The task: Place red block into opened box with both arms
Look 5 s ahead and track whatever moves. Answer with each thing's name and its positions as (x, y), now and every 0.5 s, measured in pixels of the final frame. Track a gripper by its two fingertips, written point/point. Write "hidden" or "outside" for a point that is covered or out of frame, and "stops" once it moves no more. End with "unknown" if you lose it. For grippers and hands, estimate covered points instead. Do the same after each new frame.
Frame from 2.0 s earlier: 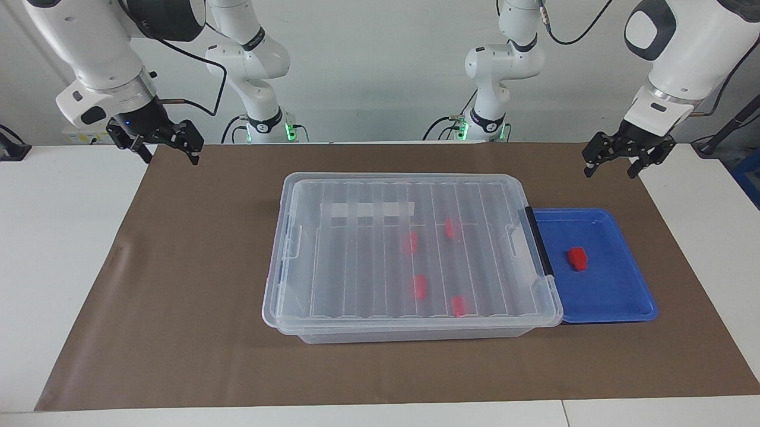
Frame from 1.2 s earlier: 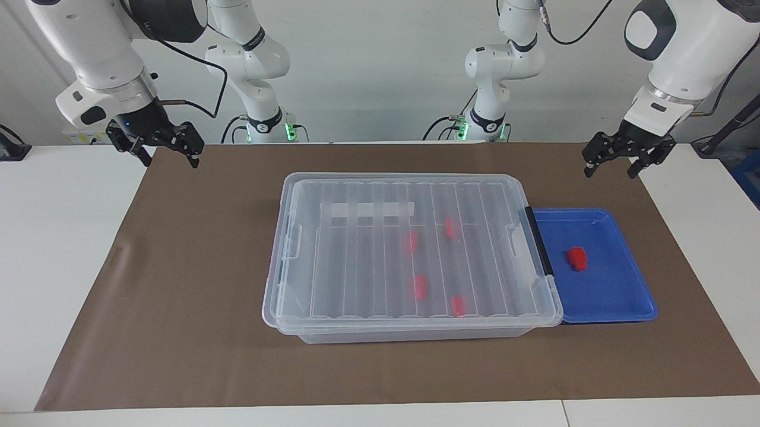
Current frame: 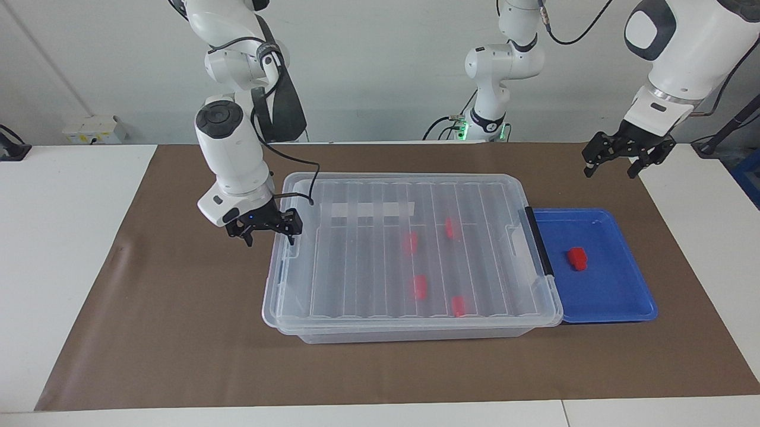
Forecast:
clear plastic lid: (407, 248) (396, 248) (373, 248) (348, 248) (322, 248) (311, 248) stops
red block: (577, 257) (577, 257) (577, 257) (577, 257) (577, 257) (577, 257) (577, 257) (577, 257) (579, 258) (583, 256) (588, 233)
robot's left gripper: (591, 174)/(631, 174) (591, 174)/(631, 174) (591, 174)/(631, 174) (590, 185)/(630, 186) (588, 212)/(625, 211) (582, 232)/(615, 229) (573, 252)/(604, 249) (569, 260)/(599, 257) (572, 262)/(590, 260) (575, 261)/(586, 260) (588, 237)/(601, 236)
robot's right gripper: (251, 243)/(290, 242) (234, 246)/(273, 246) (214, 247)/(253, 249) (187, 248)/(227, 251) (161, 244)/(201, 250) (149, 237)/(188, 244) (149, 233)/(189, 240) (149, 174)/(191, 180) (161, 158)/(203, 163) stops

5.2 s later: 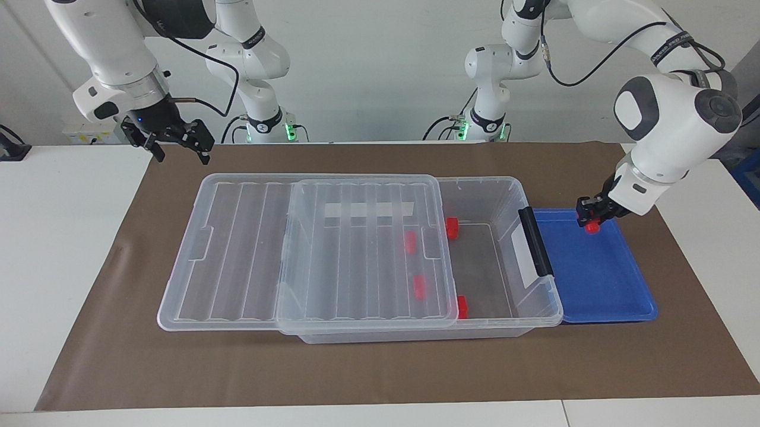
red block: (590, 223) (540, 216) (514, 237) (495, 256) (478, 270) stops
robot's left gripper: (583, 223)/(596, 222) (527, 214)/(540, 211) (505, 240)/(518, 237) (482, 259)/(494, 257) (472, 274)/(483, 272) (469, 276)/(487, 273) (467, 272)/(496, 264) (480, 245)/(513, 235) (508, 220)/(544, 210) (569, 189)/(609, 183) (596, 181)/(638, 177)

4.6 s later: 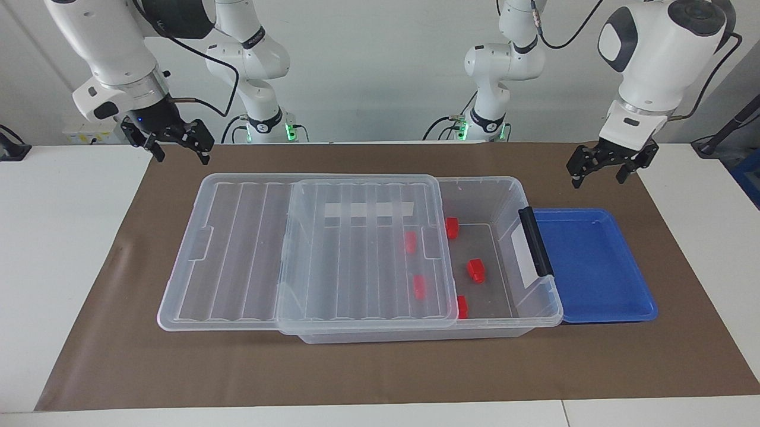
robot's left gripper: (578, 184)/(619, 179) (596, 181)/(637, 178) (590, 179)/(630, 177) (590, 179)/(629, 177) (591, 177)/(630, 175) (594, 167)/(634, 165) stops
robot's right gripper: (163, 158)/(205, 161) (163, 158)/(205, 161) (163, 158)/(205, 161) (163, 158)/(205, 161) (163, 158)/(205, 161) (163, 158)/(205, 161) (163, 158)/(205, 161) (163, 158)/(205, 161) (160, 158)/(202, 161) (160, 173)/(184, 173) (151, 216)/(151, 216)

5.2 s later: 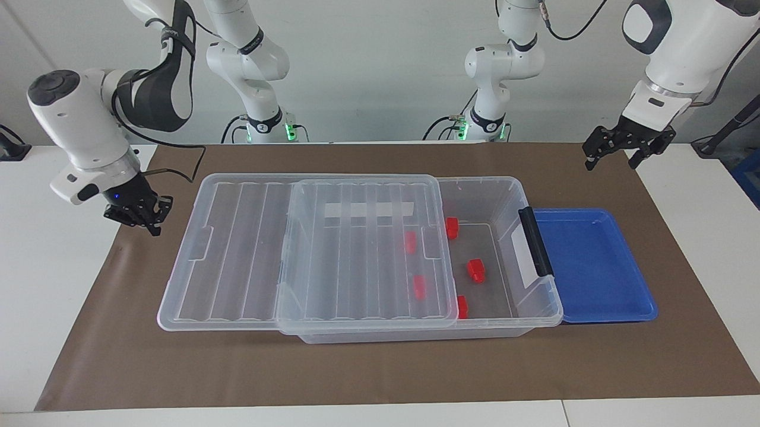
clear plastic lid: (311, 248) (318, 248) (339, 248) (365, 248) (385, 248) (398, 248) (407, 248) stops
robot's right gripper: (157, 232)/(157, 232) (180, 257)/(180, 257) (206, 258)/(206, 257) (234, 256)/(235, 255) (256, 253)/(257, 252) (268, 250)/(268, 250) (275, 249)/(275, 248) (197, 246)/(229, 241) (151, 193)/(191, 196) (156, 155)/(194, 163) (157, 155)/(195, 163)

